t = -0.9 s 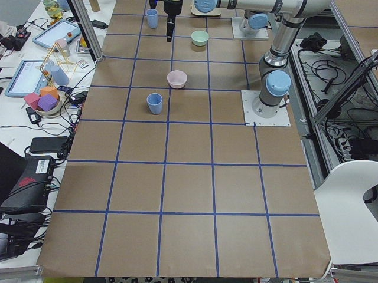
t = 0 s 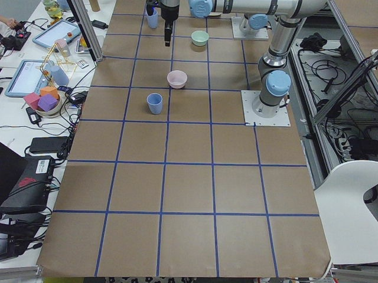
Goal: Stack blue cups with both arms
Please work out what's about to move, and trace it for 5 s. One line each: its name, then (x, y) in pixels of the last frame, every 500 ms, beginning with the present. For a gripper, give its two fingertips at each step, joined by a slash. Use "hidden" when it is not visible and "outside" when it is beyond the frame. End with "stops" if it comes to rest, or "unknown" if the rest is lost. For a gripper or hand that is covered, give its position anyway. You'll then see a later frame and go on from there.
blue cup: (155, 103) (155, 103) (155, 103) (151, 94) (145, 81) (146, 67) (149, 52) stops
left gripper: outside outside outside outside outside outside outside outside outside (147, 11)/(150, 10) (149, 19)/(151, 18)
right gripper: (167, 46)/(168, 42) (160, 70)/(161, 67) (152, 94)/(154, 91) (147, 91)/(149, 89) (144, 77)/(145, 74) (145, 62)/(145, 60) (148, 48)/(149, 46) (147, 47)/(148, 43) (160, 39)/(162, 35) (170, 34)/(172, 30) (171, 37)/(172, 34)

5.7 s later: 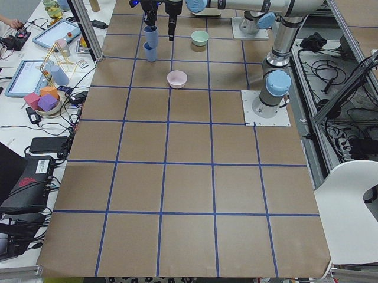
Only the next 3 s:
blue cup: (151, 36) (149, 39) (149, 41) (149, 44) stops
left gripper: (151, 31)/(154, 29) (146, 32)/(150, 31) (146, 30)/(151, 26) (146, 28)/(152, 22) outside outside outside

